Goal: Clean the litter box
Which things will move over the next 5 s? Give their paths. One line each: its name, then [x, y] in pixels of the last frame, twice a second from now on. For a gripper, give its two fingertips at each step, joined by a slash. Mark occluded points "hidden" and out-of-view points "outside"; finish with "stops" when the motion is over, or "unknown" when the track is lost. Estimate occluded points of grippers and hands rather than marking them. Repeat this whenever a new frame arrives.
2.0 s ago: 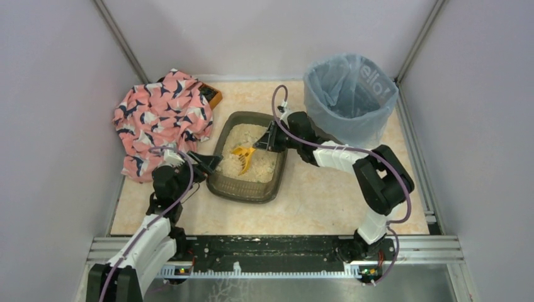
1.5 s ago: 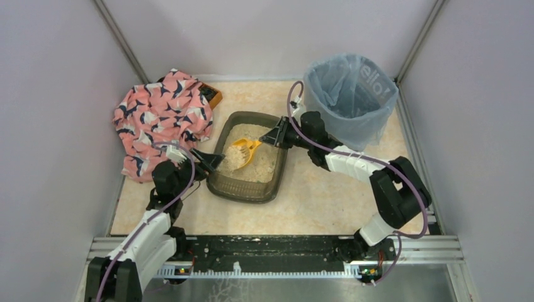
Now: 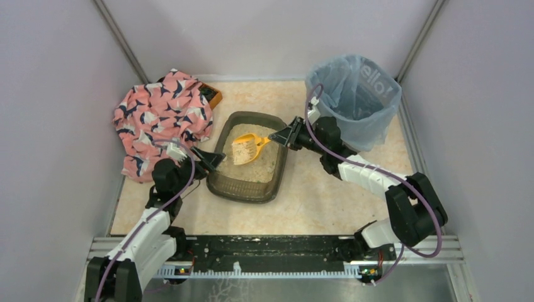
yellow slotted litter scoop: [249, 148] [247, 149] [248, 151] [253, 152] [254, 151] [258, 154] [252, 157] [250, 144] [257, 127] [299, 98] [338, 83]
robot's right gripper: [270, 136]/[271, 137] [267, 137]/[268, 137] [266, 148]/[268, 148] [275, 147]/[276, 148] [275, 148]/[277, 149] [282, 150]/[282, 151] [276, 152]/[276, 153] [273, 141]/[274, 142] [279, 125]/[280, 126] [326, 96]/[328, 98] [368, 81]/[369, 83]

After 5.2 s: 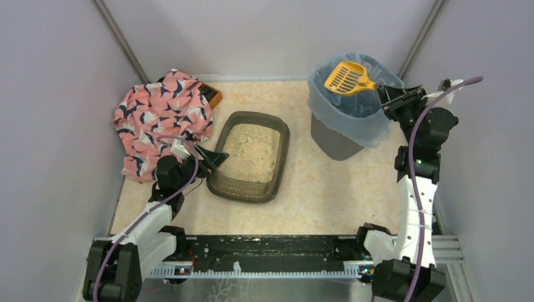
yellow slotted litter scoop: [352, 80] [372, 81] [374, 80] [353, 103] [317, 143] [280, 183] [262, 198] [259, 195] [259, 192] [255, 178] [244, 153]
robot's left gripper: [219, 161]/[228, 154] [219, 160]/[228, 154] [220, 160]/[229, 154] [222, 156]/[230, 151] [227, 131]/[233, 134] [249, 145]/[253, 153] [270, 176]/[266, 188] [275, 187]/[274, 191] [278, 185]/[277, 189] [268, 163]/[269, 165] [240, 130]/[242, 132]
robot's right gripper: [378, 84]/[380, 86] [390, 85]/[393, 86] [385, 85]/[389, 85] [379, 72]/[384, 71] [312, 110]/[314, 108] [274, 172]/[275, 170] [267, 177]/[267, 175] [263, 172]/[263, 170] [263, 169]/[267, 156] [275, 135]/[289, 123] [275, 148]/[285, 137]

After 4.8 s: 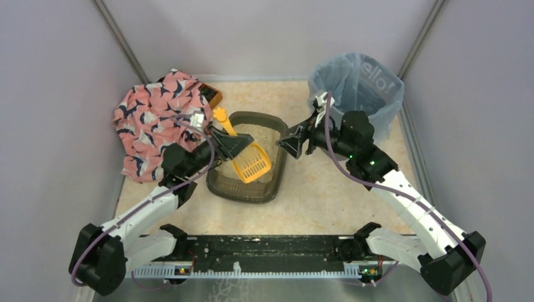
yellow slotted litter scoop: [247, 157] [238, 146] [243, 144] [245, 143] [254, 142] [261, 147] [264, 150] stops
robot's left gripper: [251, 135]/[253, 137] [231, 125]/[232, 128] [239, 123]/[239, 125] [241, 122]/[246, 133] [242, 135]/[255, 147] [233, 133]/[245, 145] [231, 127]/[242, 137] [233, 128]/[238, 134] [239, 137]/[241, 142] stops
robot's right gripper: [277, 140]/[289, 129] [266, 148]/[272, 137] [256, 157]/[258, 154] [258, 155]/[258, 154] [275, 147]/[276, 147] [282, 150]/[282, 150] [283, 153]/[283, 153] stops

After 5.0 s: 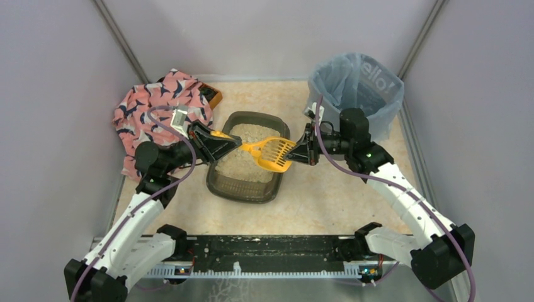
yellow slotted litter scoop: [266, 153] [258, 143] [245, 131] [238, 129] [241, 132] [238, 130] [240, 132] [247, 138] [248, 145] [248, 148] [245, 142]
robot's left gripper: [241, 139]/[241, 141] [235, 132]/[236, 133] [222, 108]/[224, 108] [225, 116]/[228, 116] [238, 117]/[241, 118] [232, 113]/[235, 114] [238, 118]/[241, 119] [245, 120]/[248, 120] [241, 134]/[243, 133] [228, 137]/[229, 136] [217, 131]/[218, 129]
robot's right gripper: [284, 155]/[284, 155] [282, 152]/[294, 138] [289, 140]/[307, 130] [287, 142]/[304, 132] [286, 143]/[302, 133] [286, 143]/[302, 133] stops

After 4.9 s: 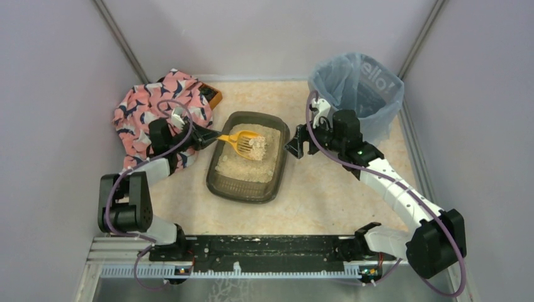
yellow slotted litter scoop: [245, 143] [244, 139] [246, 144] [245, 146] [244, 151] [245, 156] [245, 159] [245, 163] [248, 162] stops
grey bin with blue liner: [355, 103] [355, 103] [355, 103] [355, 103] [355, 103] [355, 103] [355, 103] [355, 103] [355, 103] [355, 103] [345, 109]
pale litter clumps: [256, 144] [254, 140] [257, 145] [252, 148] [249, 155] [251, 161] [253, 166] [254, 170] stops
robot's left gripper: [220, 134]/[220, 133] [216, 133]/[216, 131] [215, 137]/[215, 135] [218, 143]/[218, 141] [215, 151]/[215, 149] [223, 153]/[223, 151] [218, 158]/[218, 156] [218, 161]/[218, 159] [220, 157]/[220, 155] stops
robot's right gripper: [284, 145]/[300, 136] [284, 146]/[299, 137] [284, 147]/[298, 138] [283, 147]/[298, 138] [283, 148]/[298, 139] [283, 148]/[297, 139] [283, 148]/[297, 139] [281, 142]/[295, 132] [295, 94]/[317, 83] [306, 107]/[326, 98] [313, 104]/[313, 103]

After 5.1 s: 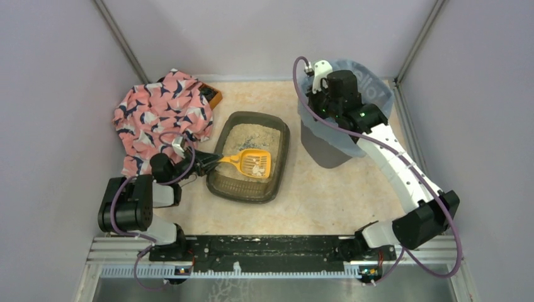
yellow slotted litter scoop: [251, 163] [253, 154] [248, 123] [245, 79] [287, 65] [305, 84] [286, 75] [247, 62] [232, 86] [232, 125] hidden
grey bin with blue liner: [342, 111] [330, 117] stops
pale litter clumps: [258, 170] [260, 162] [257, 130] [255, 87] [296, 76] [320, 106] hidden hidden hidden hidden hidden
robot's left gripper: [223, 157]/[223, 155] [225, 150]/[225, 148] [219, 120]/[219, 118] [214, 78]/[214, 76] [257, 56]/[258, 55] [281, 72]/[282, 74] [280, 62]/[280, 65] [221, 56]/[223, 56] [218, 96]/[220, 96] [231, 125]/[234, 125] [232, 115]/[235, 116]
robot's right gripper: [308, 106]/[309, 106] [286, 118]/[300, 110] [300, 109]/[322, 96] [307, 110]/[330, 98] [310, 113]/[334, 101] [327, 107]/[353, 99] [321, 111]/[345, 104] [313, 119]/[336, 112] [306, 124]/[328, 116] [301, 124]/[322, 116] [300, 123]/[320, 115]

